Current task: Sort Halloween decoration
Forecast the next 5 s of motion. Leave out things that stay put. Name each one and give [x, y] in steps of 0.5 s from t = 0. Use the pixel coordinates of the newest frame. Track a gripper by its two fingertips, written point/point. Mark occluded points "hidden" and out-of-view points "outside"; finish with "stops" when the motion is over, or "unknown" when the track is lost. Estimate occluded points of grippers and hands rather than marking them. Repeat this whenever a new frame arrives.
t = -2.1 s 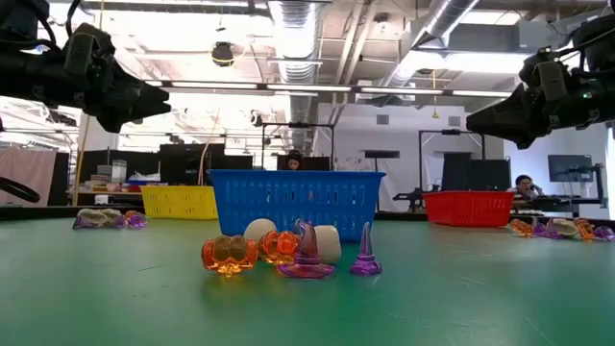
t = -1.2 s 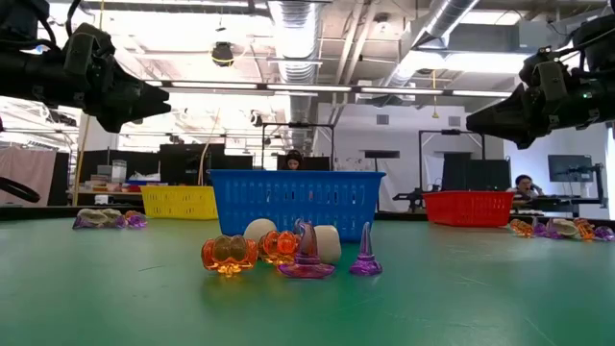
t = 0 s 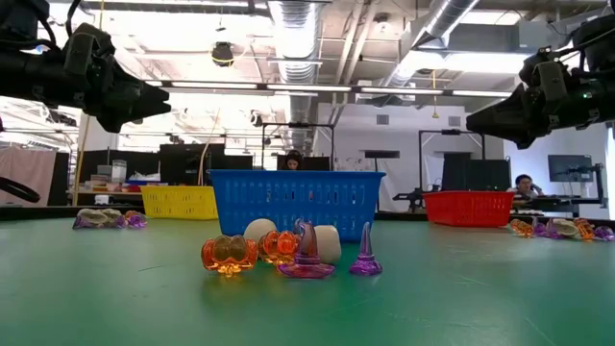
purple witch hat: [552, 231] [552, 231] [552, 231] [552, 231] [552, 231] [552, 231] [552, 231] [552, 231] [547, 228] [513, 205] [447, 161]
robot's left gripper: [169, 109]/[167, 99] [169, 109]/[167, 99] [169, 106]/[168, 93] [172, 75]/[168, 59] [205, 115]/[205, 107] [208, 117]/[208, 109] [206, 119]/[206, 112] [206, 120]/[206, 112] stops
robot's right gripper: [466, 128]/[466, 134] [466, 128]/[466, 134] [464, 117]/[464, 123] [462, 87]/[463, 96] [488, 154]/[495, 160] [525, 209]/[531, 208] [530, 220]/[535, 217] [527, 220]/[530, 219] [538, 228]/[541, 226] [502, 195]/[502, 195] [454, 162]/[456, 162]

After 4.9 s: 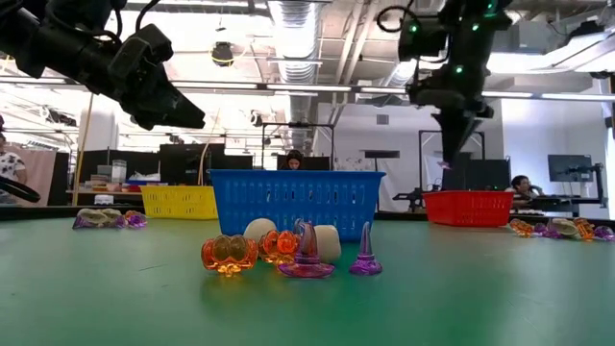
orange translucent pumpkin: [132, 217] [132, 217] [132, 217] [132, 217] [132, 217] [132, 217] [132, 217] [131, 217] [131, 217] [158, 192] [181, 171]
robot's left gripper: [204, 123]/[204, 116] [202, 126]/[202, 119] [199, 132]/[198, 125] [166, 159]/[167, 156] [139, 197]/[143, 197] [140, 208]/[145, 209] [135, 219]/[142, 221] [135, 221]/[141, 221] [135, 221]/[139, 221] [195, 162]/[198, 162] [183, 180]/[189, 180]
robot's right gripper: [450, 161]/[451, 161] [450, 163]/[455, 162] [376, 131]/[382, 133] [341, 97]/[344, 101] [340, 102]/[343, 105] stops

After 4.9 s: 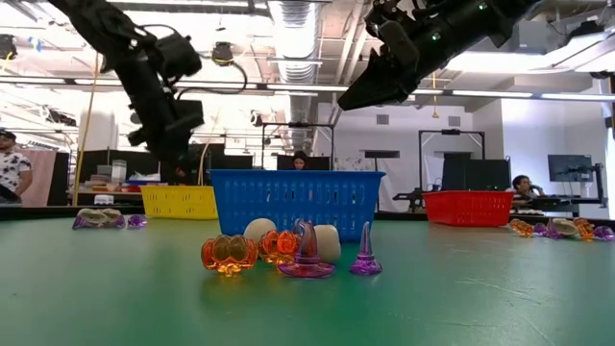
robot's left gripper: [182, 176]/[188, 176] [189, 169]/[199, 168] [199, 148]/[197, 138] [200, 144]/[194, 140] [183, 138]/[175, 134] [181, 134]/[172, 130] stops
robot's right gripper: [341, 103]/[344, 106] [341, 103]/[344, 106] [339, 109]/[343, 113] [308, 168]/[314, 168] [288, 201]/[301, 200] [298, 215]/[310, 212] [306, 218]/[320, 216] [310, 218]/[316, 217] [300, 200]/[300, 200] [288, 195]/[301, 196] [292, 211]/[305, 210]

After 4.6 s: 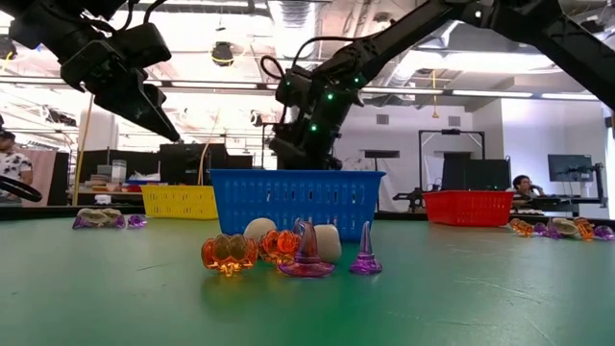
robot's left gripper: [178, 137]/[170, 132] [178, 137]/[169, 131] [178, 137]/[169, 131] [178, 137]/[169, 131] [174, 141]/[164, 135] [174, 141]/[164, 136] [174, 141]/[164, 136] [174, 141]/[164, 135] [183, 131]/[175, 125] [190, 122]/[180, 113] [190, 120]/[179, 112]
robot's right gripper: [283, 199]/[297, 199] [292, 212]/[305, 210] [295, 212]/[305, 211] [300, 215]/[308, 213] [299, 210]/[302, 210] [292, 194]/[300, 195] [288, 211]/[301, 210] [348, 136]/[357, 142] [516, 169]/[533, 186] outside outside

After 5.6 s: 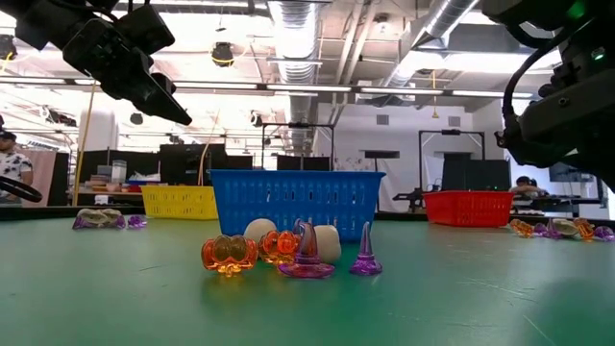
off-white skull: hidden [534, 194] [337, 149] hidden hidden hidden hidden hidden hidden hidden hidden
purple witch hat: [137, 221] [137, 221] [137, 221] [137, 221] [137, 221] [137, 221] [137, 221] [140, 218] [153, 200] [202, 120] [251, 39]
robot's left gripper: [190, 120]/[180, 112] [190, 120]/[180, 112] [185, 126]/[175, 118] [174, 138]/[165, 129] [135, 171]/[139, 164] [149, 181]/[144, 171] [147, 214]/[143, 213] [138, 232]/[135, 234] [165, 196]/[165, 196] [254, 71]/[254, 71] [262, 10]/[262, 10]
robot's right gripper: outside [490, 179]/[498, 188] [326, 144]/[332, 155] [322, 134]/[324, 149] [332, 125]/[327, 135] [354, 79]/[350, 92] [356, 80]/[352, 93] [356, 82]/[352, 94] [356, 81]/[352, 93] [335, 76]/[332, 88] [297, 52]/[292, 51]

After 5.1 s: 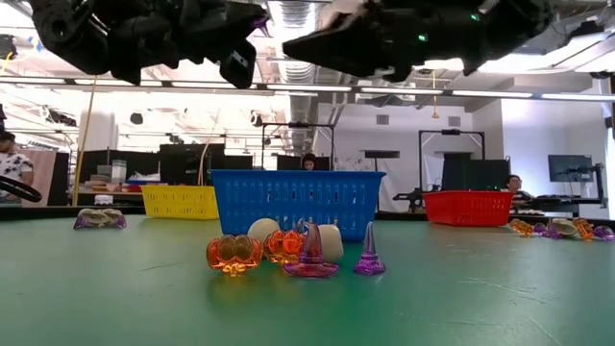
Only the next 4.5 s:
purple witch hat: [260, 23] [272, 37] [276, 49] [285, 57] [340, 93] [434, 152] hidden hidden hidden hidden
robot's left gripper: [264, 7]/[264, 7] [279, 31]/[279, 31] [279, 36]/[279, 36] [283, 56]/[282, 52] [264, 84]/[261, 67] [246, 89]/[238, 74] [228, 68]/[218, 51] [220, 65]/[208, 49] [219, 69]/[207, 53] [218, 72]/[206, 57]
robot's right gripper: [280, 51]/[278, 48] [263, 64]/[268, 54] [266, 63]/[268, 59] [271, 73]/[271, 72] [350, 110]/[350, 110] [449, 173]/[450, 172] [460, 191]/[463, 189] [417, 160]/[423, 160] [336, 167]/[341, 170] [318, 195]/[326, 197]

